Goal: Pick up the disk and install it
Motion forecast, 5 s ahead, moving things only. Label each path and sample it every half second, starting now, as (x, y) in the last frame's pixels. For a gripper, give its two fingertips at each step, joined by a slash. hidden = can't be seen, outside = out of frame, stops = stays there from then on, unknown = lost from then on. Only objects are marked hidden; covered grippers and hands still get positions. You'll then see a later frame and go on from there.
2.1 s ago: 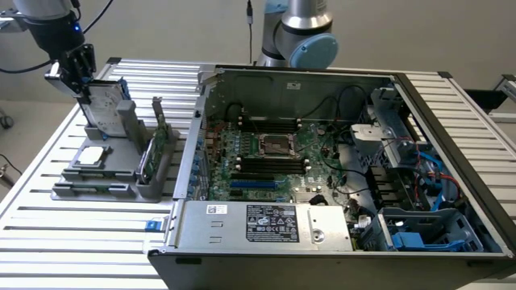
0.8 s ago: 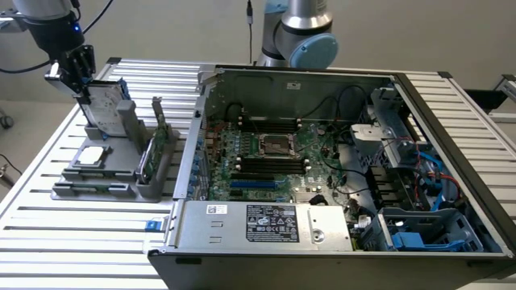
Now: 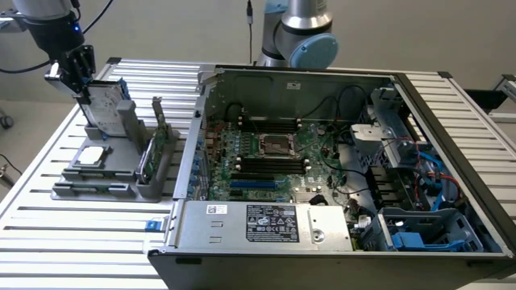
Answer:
hard disk in blue caddy: (107, 110) (107, 110) (107, 110) (106, 107) (104, 103) (100, 94) (95, 84) (95, 74) (100, 65) (105, 56) (110, 47)
gripper: (93, 99)/(89, 106) (93, 99)/(89, 106) (93, 99)/(89, 106) (92, 97)/(88, 103) (89, 91)/(84, 98) (84, 82)/(79, 89) (79, 73)/(74, 79) (76, 63)/(70, 69) (75, 52)/(70, 59) (81, 42)/(75, 48) (88, 32)/(82, 38)

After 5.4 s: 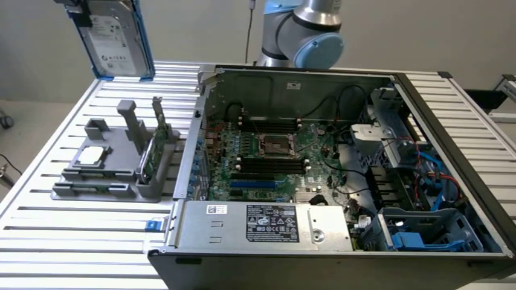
hard disk in blue caddy: (114, 39) (123, 34) (133, 28) (146, 26) (159, 23) (172, 24) (185, 25) (199, 28) (214, 31) (228, 32) (242, 34)
gripper: (94, 25)/(88, 31) (103, 18)/(98, 24) (113, 11)/(108, 17) (123, 5)/(119, 11) (136, 3)/(132, 9) (149, 4)/(146, 11) (163, 7)/(160, 13) (177, 9)/(174, 16) (192, 9)/(189, 16) (206, 11)/(205, 18) (221, 14)/(220, 21)

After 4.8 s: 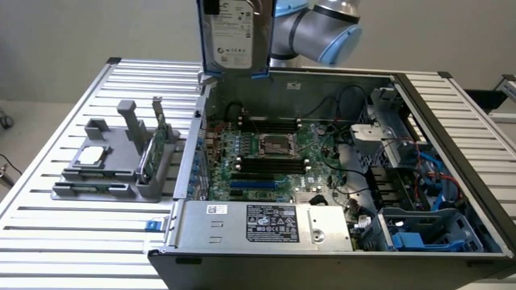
hard disk in blue caddy: (237, 33) (248, 36) (259, 40) (270, 43) (282, 47) (292, 52) (303, 59) (314, 65) (325, 71) (339, 81) (353, 90)
gripper: (215, 12)/(214, 20) (230, 15)/(230, 23) (246, 19)/(246, 26) (254, 24)/(254, 32) (258, 31)/(258, 39) (264, 37)/(265, 47) (273, 44)/(274, 54) (284, 51)/(285, 62) (296, 58)/(298, 70) (308, 67)/(311, 79) (321, 77)/(325, 90)

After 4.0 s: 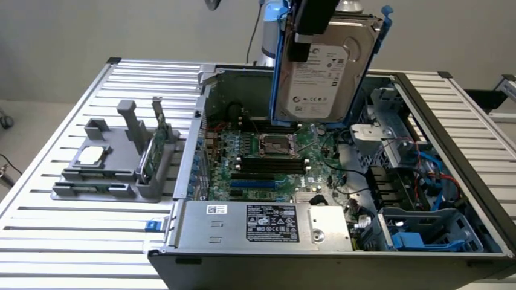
hard disk in blue caddy: (325, 71) (339, 81) (353, 90) (368, 100) (383, 110) (400, 121) (416, 133) (431, 144) (446, 153) (461, 160) (470, 165)
gripper: (296, 58)/(298, 70) (308, 67)/(311, 79) (321, 77)/(325, 90) (335, 88)/(340, 101) (349, 98)/(355, 112) (364, 109)/(370, 124) (379, 121)/(386, 137) (394, 134)/(402, 151) (413, 144)/(422, 162) (433, 146)/(444, 164) (446, 149)/(456, 168)

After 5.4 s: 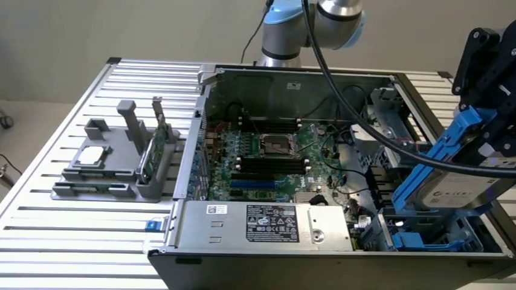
hard disk in blue caddy: (473, 168) (472, 170) (470, 173) (468, 175) (466, 178) (465, 180) (463, 181) (461, 183) (459, 185) (458, 188) (457, 190)
gripper: (447, 153)/(458, 171) (445, 156)/(456, 173) (445, 156)/(455, 174) (442, 160)/(452, 178) (440, 162)/(450, 179) (440, 163)/(450, 181) (439, 164)/(449, 182) (438, 166)/(448, 184) (436, 169)/(446, 186) (435, 171)/(444, 188) (433, 173)/(443, 190)

